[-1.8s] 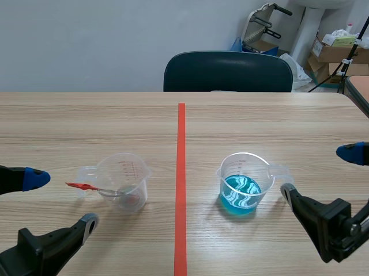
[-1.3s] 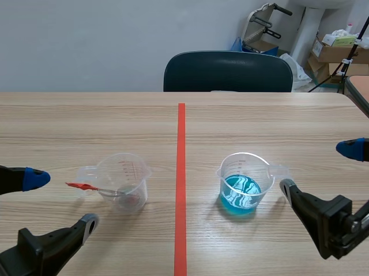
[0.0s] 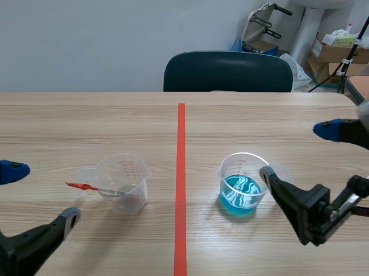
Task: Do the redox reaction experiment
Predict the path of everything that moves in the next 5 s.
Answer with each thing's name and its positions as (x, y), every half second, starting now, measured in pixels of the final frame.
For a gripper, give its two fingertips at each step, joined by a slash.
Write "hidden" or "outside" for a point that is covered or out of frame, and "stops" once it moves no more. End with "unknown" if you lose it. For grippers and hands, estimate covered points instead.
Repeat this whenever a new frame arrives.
metal strip with red tape tab: (100, 190) (100, 190) (100, 190) (101, 188) (105, 179) (105, 170) (93, 136) (86, 110) (86, 100) (86, 95) (86, 95)
robot's left gripper: (28, 174)/(74, 211) outside/(37, 235) outside outside outside outside outside stops
robot's right gripper: (272, 169)/(323, 131) (200, 170)/(238, 121) (127, 197)/(154, 136) (77, 199)/(107, 136) (88, 168)/(99, 146) (96, 153)/(97, 152) (80, 104)/(81, 103) (66, 38)/(67, 37) (67, 41)/(69, 40) stops

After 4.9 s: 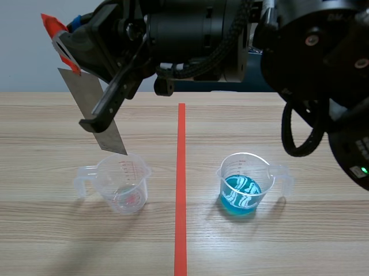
metal strip with red tape tab: (86, 95) (86, 95) (85, 94) (84, 93) (100, 93) (141, 95) (187, 97) (256, 100) (260, 107) stops
robot's right gripper: (67, 41)/(69, 40) (67, 40)/(68, 39) (67, 40)/(68, 39) (66, 39)/(68, 38) (65, 37)/(66, 36) (96, 40)/(97, 39) (194, 43)/(194, 42) (267, 53)/(268, 52) (273, 55)/(273, 54) stops

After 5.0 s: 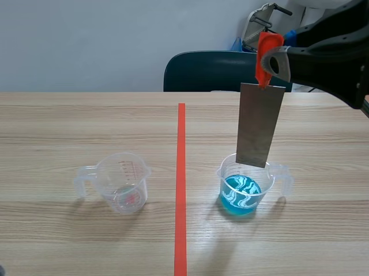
metal strip with red tape tab: (260, 106) (258, 103) (257, 100) (257, 99) (257, 99) (256, 98) stops
robot's left gripper: outside outside outside outside outside outside outside (37, 200)/(37, 200) (128, 170)/(128, 170) (194, 161)/(194, 161) (224, 169)/(224, 169)
robot's right gripper: (273, 56)/(273, 55) (273, 55)/(273, 54) (273, 48)/(273, 47) (273, 48)/(273, 47) (273, 46)/(273, 45) (273, 45)/(273, 44) stops

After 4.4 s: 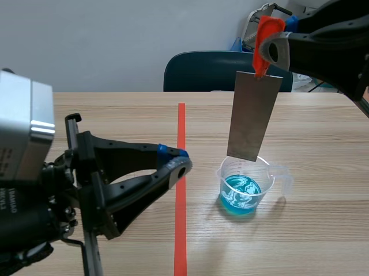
robot's left gripper: (183, 160)/(183, 160) (219, 170)/(219, 170) (240, 141)/(240, 141) (242, 143)/(242, 143) (231, 142)/(231, 142) (159, 157)/(159, 157) (143, 148)/(170, 184) (142, 143)/(180, 203) (139, 142)/(178, 200) stops

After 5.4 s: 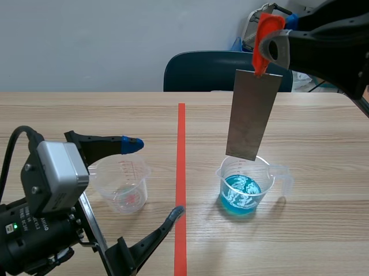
metal strip with red tape tab: (254, 94) (254, 94) (254, 94) (257, 99) (257, 99) (261, 106) (258, 137) (255, 157) (249, 165) stops
robot's right gripper: (272, 41)/(273, 39) (272, 41)/(273, 39) (272, 41)/(273, 39) (272, 47)/(273, 45) (272, 48)/(273, 47) (276, 61)/(276, 60) (273, 94)/(273, 93) (261, 131)/(262, 130) (257, 142)/(257, 142) stops

